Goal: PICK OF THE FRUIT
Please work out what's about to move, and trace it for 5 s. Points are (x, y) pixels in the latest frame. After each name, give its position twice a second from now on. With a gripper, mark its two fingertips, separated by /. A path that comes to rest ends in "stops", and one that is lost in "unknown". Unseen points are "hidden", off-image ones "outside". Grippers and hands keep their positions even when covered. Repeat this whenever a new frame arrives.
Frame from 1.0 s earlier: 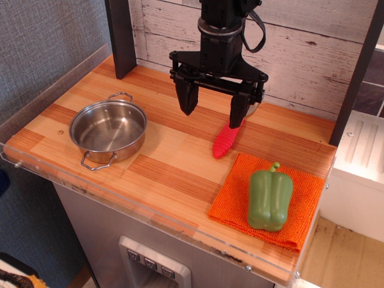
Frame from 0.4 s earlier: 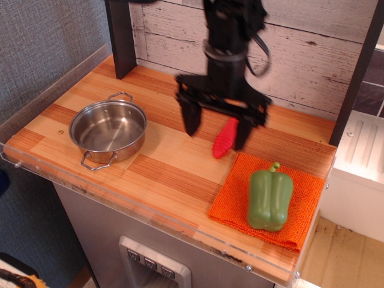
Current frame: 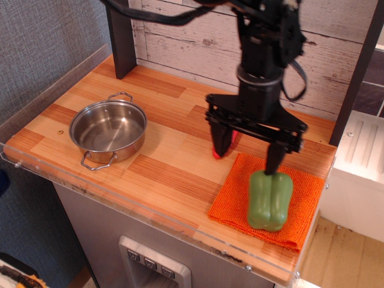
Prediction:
green bell pepper: (269, 199) (269, 199) (275, 206) (265, 192) (232, 115) (189, 102) (182, 95) (180, 63) (177, 73) (177, 88) (178, 91)
black robot gripper: (221, 156)/(269, 175) (242, 172)/(291, 195) (251, 185)/(300, 212) (240, 176)/(288, 201) (209, 104)/(254, 118) (170, 94)/(207, 105) (164, 88)/(199, 99) (159, 57)/(199, 67) (155, 65)/(197, 74) (156, 82)/(195, 92) (159, 85)/(196, 95)

